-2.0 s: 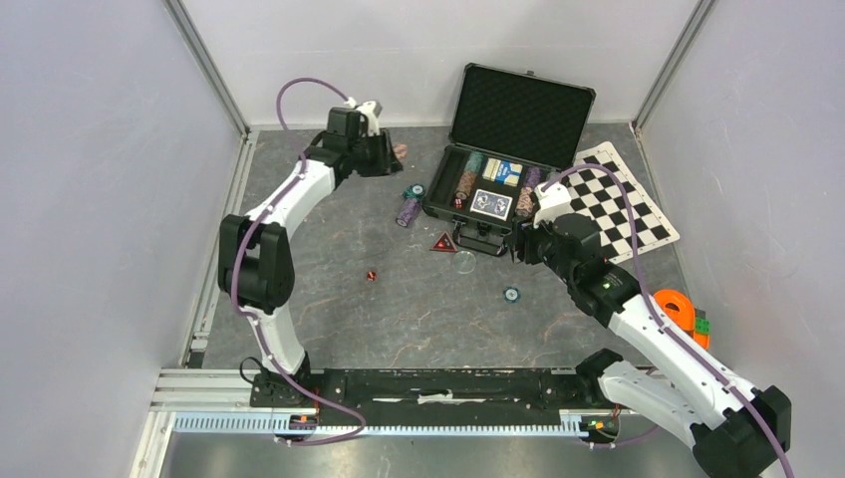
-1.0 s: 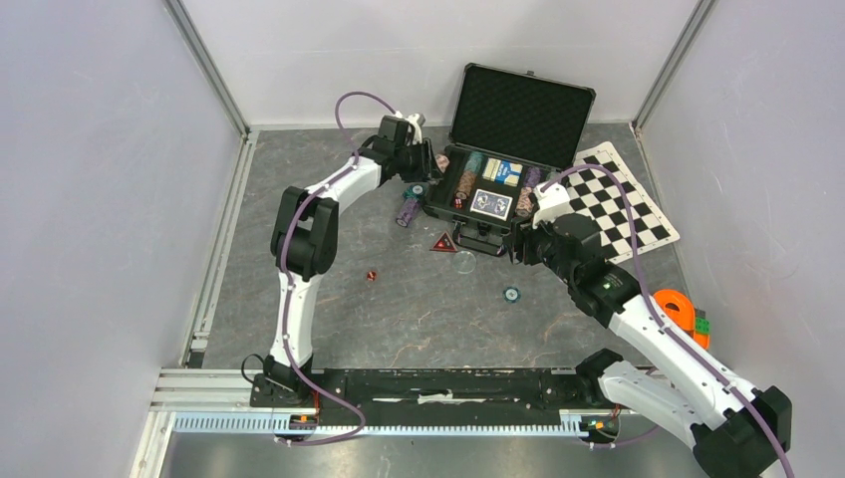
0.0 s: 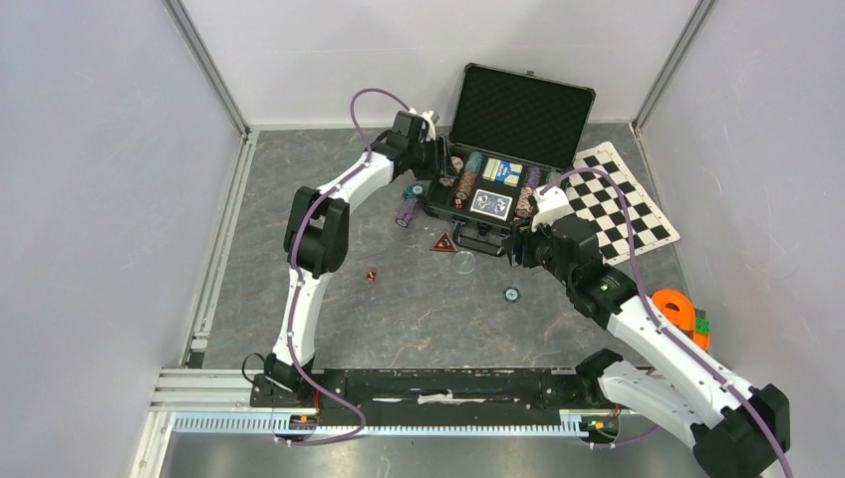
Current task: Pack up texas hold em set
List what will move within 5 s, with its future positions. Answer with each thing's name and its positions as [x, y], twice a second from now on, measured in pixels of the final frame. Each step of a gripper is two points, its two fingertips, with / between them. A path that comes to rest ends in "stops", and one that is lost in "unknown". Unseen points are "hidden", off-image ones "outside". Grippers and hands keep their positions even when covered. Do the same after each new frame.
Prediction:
robot's left gripper: [444, 177]/[458, 175] [436, 170]/[458, 168] [439, 175]/[440, 175] [440, 185]/[440, 185] [445, 183]/[446, 183] [452, 176]/[452, 176] [452, 174]/[452, 174] [428, 172]/[444, 171] [367, 183]/[399, 175] [371, 197]/[394, 173] [388, 204]/[403, 177]
robot's right gripper: [503, 239]/[525, 232] [503, 239]/[525, 232] [503, 239]/[523, 232] [502, 239]/[523, 232] [502, 238]/[524, 232] [505, 238]/[526, 231] [508, 238]/[530, 231] [503, 244]/[537, 235] [511, 245]/[549, 240] stops

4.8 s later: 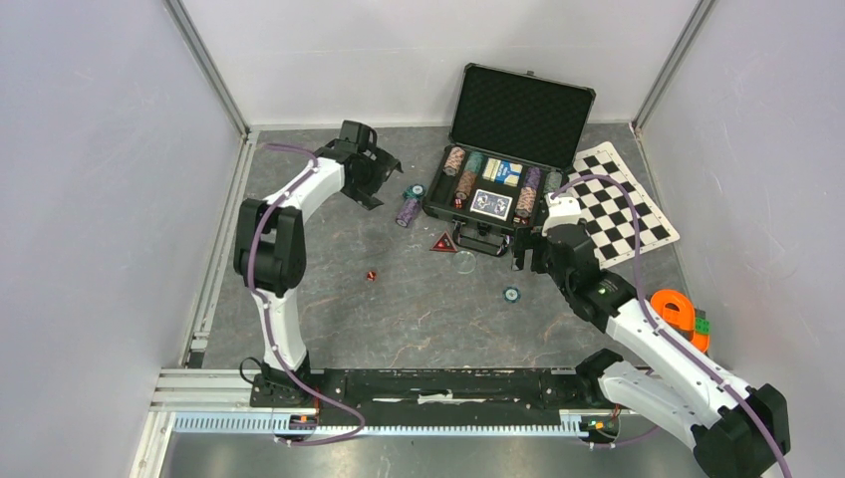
teal chip stack: [415, 193] [415, 193] [415, 193] [415, 192] [417, 186] [414, 185] [408, 189] [427, 193] [471, 201] [489, 207] [481, 209]
teal poker chip: [416, 190] [416, 190] [416, 190] [417, 189] [420, 182] [422, 172] [422, 166] stops
robot's left gripper: [383, 201]/[401, 173] [396, 203]/[408, 176] [402, 206]/[412, 179] [406, 204]/[414, 181] [412, 197]/[415, 186] [415, 189]/[415, 189] [401, 178]/[401, 178] [429, 193]/[429, 193] [475, 198]/[475, 198] [500, 208]/[500, 208] [475, 203]/[475, 203]
robot's right gripper: [514, 245]/[552, 241] [518, 242]/[556, 238] [520, 241]/[559, 237] [521, 241]/[559, 237] [521, 242]/[560, 238] [521, 242]/[559, 238] [508, 246]/[544, 239] [505, 227]/[541, 221] [547, 216]/[585, 218] [544, 219]/[579, 222] [516, 219]/[544, 214]

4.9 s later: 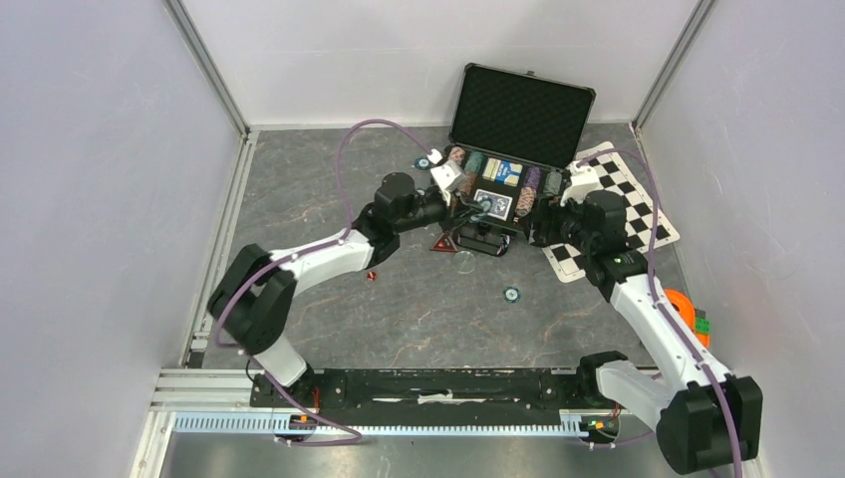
teal chip stack: [481, 209] hidden hidden hidden hidden [326, 224] [346, 226] [360, 227] [365, 227] stops
purple chip stack: hidden [408, 218] [406, 218] [407, 218] [414, 226] [420, 231] [544, 218] [544, 216] [544, 214] [545, 209] [545, 204]
robot's left gripper: [481, 206]/[481, 206] [368, 199]/[368, 199] [317, 229]/[317, 229] [315, 230]/[315, 230] [316, 229]/[316, 229] [326, 228]/[326, 228] [347, 225]/[347, 225] [361, 224]/[361, 224] [364, 225]/[364, 225] stops
robot's right gripper: [519, 219]/[548, 214] [434, 226]/[464, 229] [399, 210]/[426, 222] [402, 210]/[421, 220] [405, 222]/[418, 227] [466, 208]/[480, 210] [537, 223]/[551, 226] [542, 216]/[554, 220] [542, 211]/[554, 217] [542, 198]/[555, 203] [532, 186]/[557, 193]

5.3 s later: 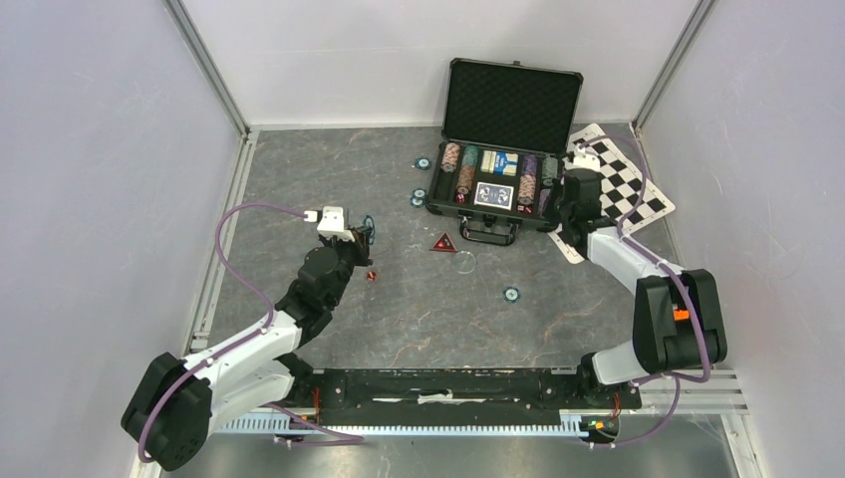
teal chip stack: [370, 228] [370, 228] [371, 228] [371, 228] [375, 228] [395, 227] [418, 223] [450, 208] [482, 191] [449, 210] [426, 240]
robot's left gripper: [368, 226]/[368, 226] [369, 226]/[369, 226] [369, 226]/[369, 226] [369, 226]/[369, 226] [373, 226]/[373, 226] [394, 226]/[394, 226] [413, 223]/[413, 223] [454, 203]/[454, 203] [488, 191]/[488, 191] [449, 200]/[449, 200] [420, 248]/[420, 248]
robot's right gripper: [548, 201]/[548, 201] [545, 220]/[545, 220] [546, 211]/[546, 211] [549, 207]/[549, 207] [545, 200]/[548, 201] [530, 195]/[543, 195] [532, 214]/[548, 212] [540, 214]/[558, 214] [543, 215]/[562, 215] [504, 215]/[519, 206] [482, 213]/[499, 195]

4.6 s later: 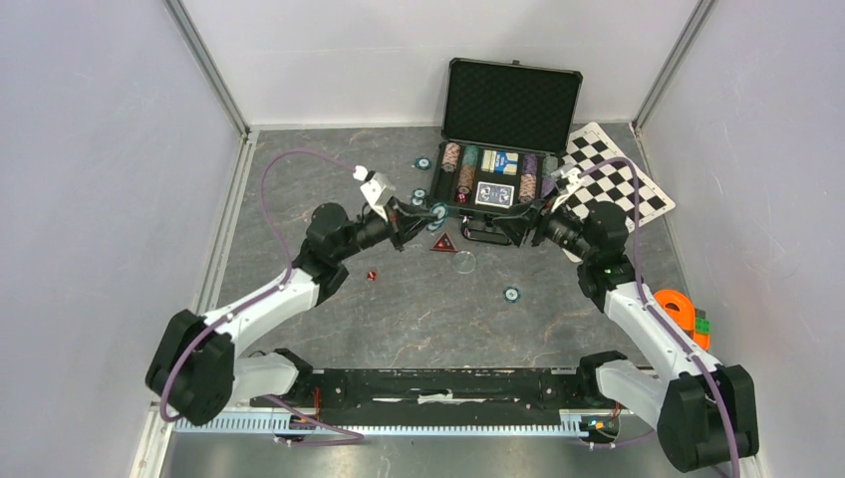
teal chip stack: [437, 217] [422, 249] [424, 260] [428, 262] [430, 264] [430, 265] [431, 263] [431, 256] [435, 254] [451, 243] [478, 219]
robot's left gripper: [437, 214]/[437, 214] [419, 251]/[419, 251] [421, 258]/[421, 258] [427, 261]/[427, 261] [429, 262]/[429, 262] [430, 264]/[430, 264] [432, 262]/[432, 262] [427, 249]/[432, 258] [408, 233]/[425, 253] [391, 226]/[417, 247] [382, 233]/[410, 248]
robot's right gripper: [494, 219]/[508, 208] [476, 213]/[489, 195] [445, 242]/[450, 217] [437, 261]/[434, 237] [433, 272]/[429, 251] [429, 275]/[425, 262] [428, 272]/[428, 272] [427, 264]/[427, 264] [434, 259]/[434, 259] [444, 260]/[444, 260] [487, 217]/[487, 217]

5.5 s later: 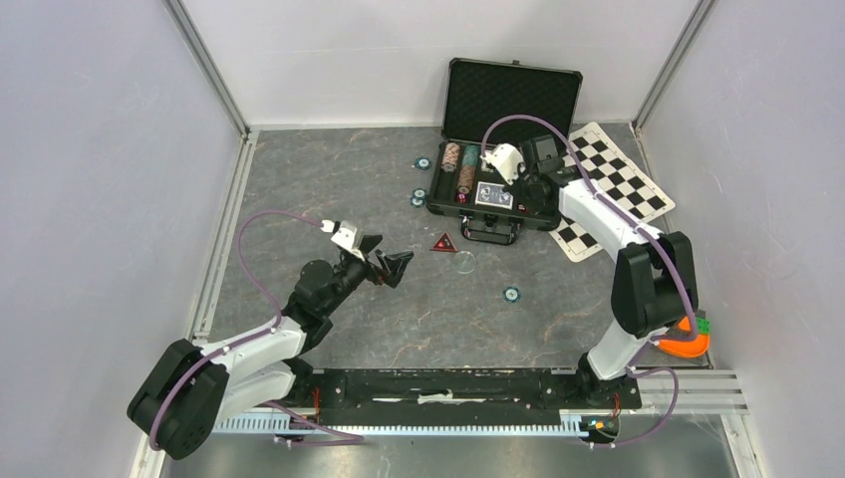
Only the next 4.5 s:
checkered mat: [603, 191] [603, 191] [603, 191] [603, 191] [603, 191] [603, 191] [603, 192] [599, 202] [590, 216] [586, 222]
robot's right gripper: [531, 200]/[531, 200] [545, 210]/[545, 210] [549, 210]/[549, 209] [548, 210]/[553, 204] [548, 211]/[554, 205] [549, 208]/[552, 205] [544, 209]/[546, 207] [540, 214]/[542, 213] [518, 231]/[520, 230] [520, 232]/[524, 229]

